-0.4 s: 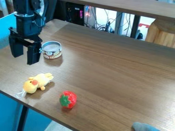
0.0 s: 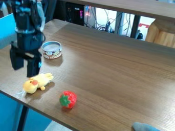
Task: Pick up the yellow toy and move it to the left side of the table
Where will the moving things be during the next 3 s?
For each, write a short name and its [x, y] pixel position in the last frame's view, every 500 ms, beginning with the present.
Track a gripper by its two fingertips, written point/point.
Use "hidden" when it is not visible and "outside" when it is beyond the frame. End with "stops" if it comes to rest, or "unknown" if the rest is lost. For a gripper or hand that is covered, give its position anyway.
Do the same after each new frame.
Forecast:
yellow plush duck: [38, 83] [40, 82] [41, 82] [32, 75] [21, 61] [6, 59] [5, 61]
black robot gripper: [19, 68]/[32, 76] [26, 76]/[37, 82] [33, 83]/[42, 89] [26, 80]/[35, 84] [15, 65]/[24, 68] [0, 62]/[8, 66] [0, 59]/[8, 64]

